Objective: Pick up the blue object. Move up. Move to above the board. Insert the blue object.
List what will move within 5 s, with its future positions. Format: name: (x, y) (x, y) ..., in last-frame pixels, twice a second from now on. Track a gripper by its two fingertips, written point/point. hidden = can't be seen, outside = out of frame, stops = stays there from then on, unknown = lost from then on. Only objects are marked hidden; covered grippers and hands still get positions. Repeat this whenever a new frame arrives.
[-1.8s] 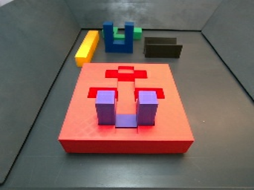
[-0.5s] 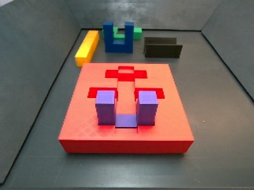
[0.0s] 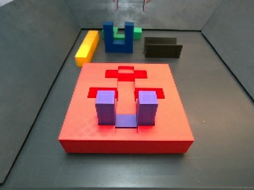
blue U-shaped block: (119, 38) (119, 38) (119, 38) (119, 38) (119, 38) (119, 38) (120, 37) (123, 36) (123, 32) (124, 27) (124, 15)
gripper: (143, 9)/(117, 8) (143, 12)/(117, 11) (150, 15)/(124, 14) (149, 23)/(124, 21) (145, 26)/(120, 24) (143, 30)/(119, 28) (137, 31)/(126, 31) (138, 31)/(128, 30) (140, 31)/(130, 30) (141, 30)/(130, 29) (143, 9)/(131, 8)

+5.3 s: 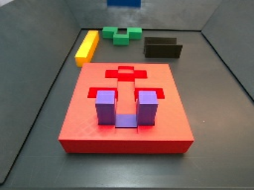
blue U-shaped block: (124, 2) hidden hidden hidden (106, 3) (125, 10) (140, 17) (140, 29) (134, 44) (132, 50) (129, 55)
gripper: outside outside outside outside outside outside outside (167, 18)/(148, 18) (160, 36)/(142, 35) (157, 42)/(140, 41) (154, 47)/(137, 46)

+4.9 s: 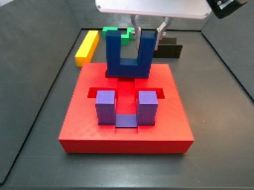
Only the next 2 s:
blue U-shaped block: (130, 55) (125, 55) (128, 55) (129, 59) (129, 63)
gripper: (155, 47)/(138, 46) (149, 48)/(133, 47) (152, 49)/(135, 48) (153, 54)/(137, 53) (152, 60)/(136, 59)

